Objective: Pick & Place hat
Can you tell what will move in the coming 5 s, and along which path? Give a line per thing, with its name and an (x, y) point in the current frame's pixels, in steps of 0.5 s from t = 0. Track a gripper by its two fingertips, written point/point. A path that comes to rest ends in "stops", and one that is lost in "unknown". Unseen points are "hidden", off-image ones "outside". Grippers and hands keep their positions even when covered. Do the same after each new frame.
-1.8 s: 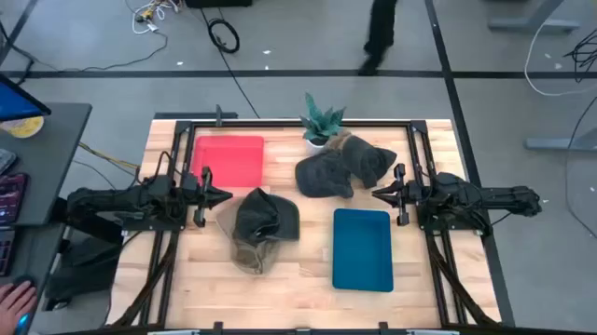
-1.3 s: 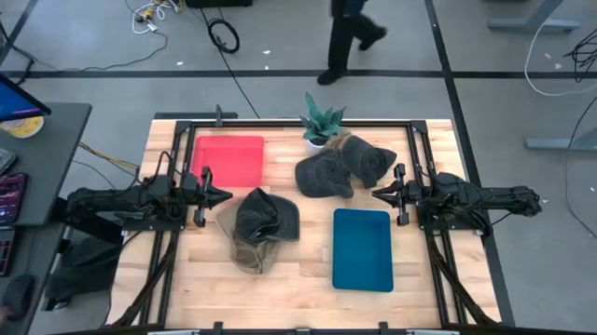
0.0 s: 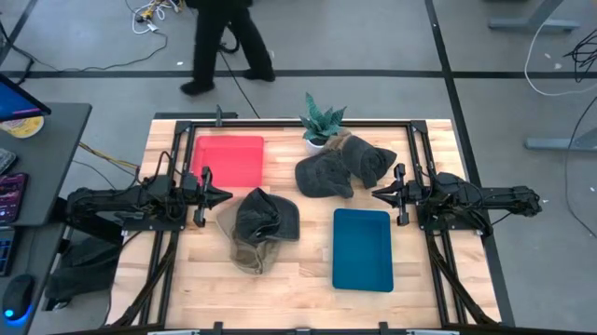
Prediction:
robot's left gripper: (232, 196)/(232, 196) (232, 196)/(232, 196) (232, 196)/(232, 196) (232, 195)/(232, 196) (222, 185)/(222, 185) (206, 157)/(206, 157) (198, 115)/(198, 115) (235, 135)/(235, 135) (239, 135)/(240, 144) (233, 127)/(238, 143) (234, 126)/(239, 141)
robot's right gripper: (372, 195)/(372, 193) (372, 195)/(372, 193) (372, 195)/(372, 193) (372, 195)/(372, 193) (379, 182)/(379, 181) (392, 167)/(391, 166) (439, 133)/(439, 132) (408, 148)/(412, 137) (379, 142)/(389, 125) (367, 155)/(378, 141) (373, 158)/(390, 141)

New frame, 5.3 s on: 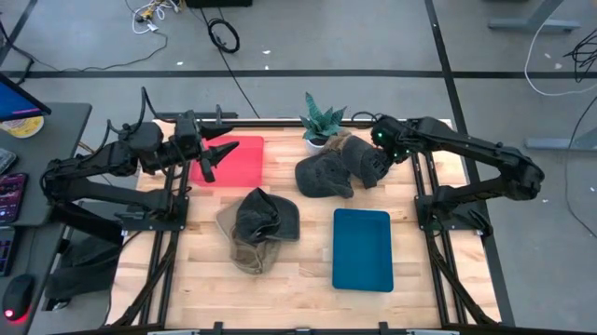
dark grey baseball cap: (368, 161) (368, 161) (367, 162) (366, 162) (370, 158) (379, 152) (375, 177) (372, 201) (365, 219) (364, 230) (364, 238)
robot's left gripper: (234, 129)/(239, 142) (237, 132)/(242, 146) (258, 139)/(264, 152) stops
robot's right gripper: (376, 168)/(391, 153) (378, 170)/(394, 159) (374, 177)/(388, 166) (379, 178)/(385, 173) (390, 162)/(391, 162) (395, 137)/(396, 136) (396, 151)/(396, 150) (387, 186)/(386, 185) (378, 208)/(377, 207) (375, 222)/(374, 222) (375, 228)/(374, 227)

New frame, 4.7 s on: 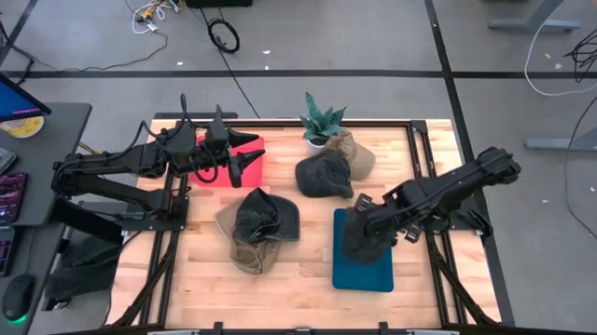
dark grey baseball cap: (365, 234) (363, 240) (361, 244) (360, 244) (358, 236) (356, 222) stops
blue tray: (363, 250) (363, 250) (363, 250) (363, 250) (362, 248) (360, 234) stops
robot's left gripper: (259, 137)/(265, 150) (259, 137)/(265, 150) (259, 137)/(265, 150) (259, 137)/(265, 150) (259, 138)/(265, 151) (259, 138)/(265, 151) (259, 138)/(265, 151) (259, 138)/(265, 151) (255, 149)/(262, 159) (221, 183)/(235, 183) (225, 197)/(242, 197)
robot's right gripper: (380, 224)/(379, 224) (370, 230)/(369, 230) (368, 233)/(367, 232) (363, 224)/(362, 224) (360, 214)/(359, 214) (366, 202)/(361, 194) (370, 210)/(359, 192) (369, 177)/(374, 159) (366, 167)/(368, 163) (357, 171)/(362, 162) (352, 173)/(357, 158)

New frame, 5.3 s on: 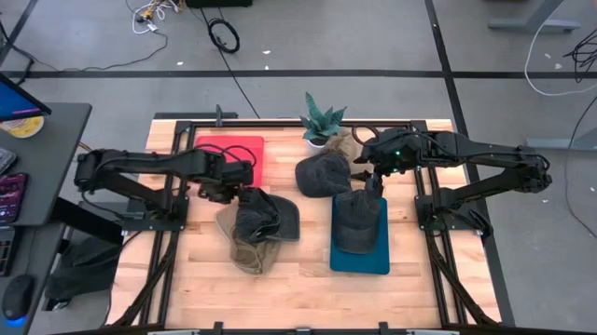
black baseball cap: (266, 217) (266, 217) (266, 217) (273, 217) (275, 205) (277, 188) (287, 162) (295, 141) (305, 139) stops
robot's left gripper: (231, 203)/(248, 205) (236, 214)/(251, 214) (234, 220)/(249, 220) (247, 219)/(256, 220) (266, 211)/(266, 211) (273, 181)/(274, 181) (274, 150)/(274, 150) (290, 127)/(290, 127) (301, 128)/(301, 128) stops
robot's right gripper: (351, 177)/(355, 163) (351, 176)/(354, 163) (346, 177)/(349, 164) (341, 177)/(344, 164) (339, 177)/(342, 164) (339, 173)/(342, 160) (338, 166)/(341, 155) (323, 157)/(325, 143) (308, 152)/(317, 131) (299, 154)/(309, 134) (301, 147)/(308, 136)

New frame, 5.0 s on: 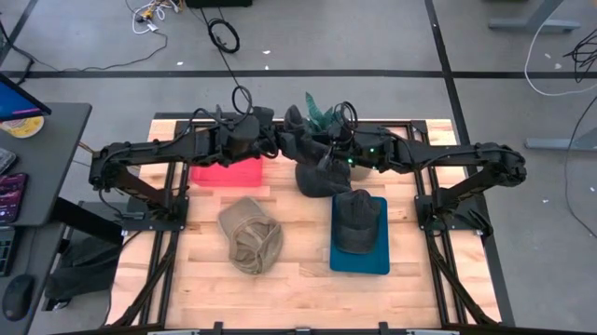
black baseball cap: (303, 139) (303, 145) (319, 152) (347, 166) (362, 190) (357, 216) (358, 226) stops
robot's left gripper: (302, 131)/(303, 131) (302, 136)/(304, 137) (290, 129)/(296, 136) (281, 122)/(288, 131) (281, 123)/(288, 133) (282, 125)/(289, 135) stops
robot's right gripper: (301, 147)/(308, 136) (305, 150)/(305, 149) (313, 153)/(313, 152) (353, 164)/(353, 164) (367, 189)/(367, 189) (359, 207)/(359, 207) (361, 221)/(361, 221) (356, 224)/(356, 223) (353, 219)/(353, 219) (356, 217)/(356, 216) (354, 214)/(354, 213)

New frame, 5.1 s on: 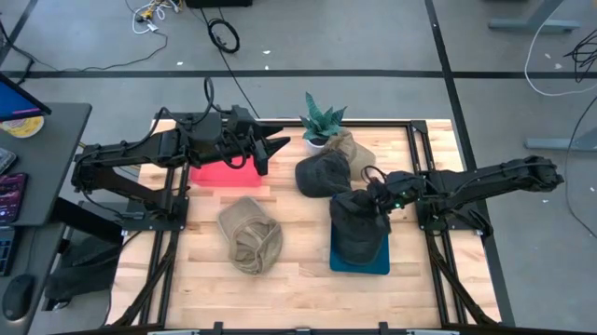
robot's left gripper: (283, 128)/(290, 138) (283, 128)/(290, 138) (282, 126)/(289, 136) (282, 126)/(289, 136) (282, 127)/(289, 137) (278, 143)/(285, 153) (277, 202)/(283, 212) (275, 253)/(285, 261) (258, 259)/(270, 267) (249, 255)/(262, 263) (250, 261)/(262, 270)
robot's right gripper: (355, 214)/(355, 213) (359, 210)/(359, 209) (362, 205)/(362, 204) (362, 211)/(363, 204) (369, 202)/(371, 187) (366, 180)/(371, 172) (363, 175)/(367, 167) (362, 175)/(365, 167) stops

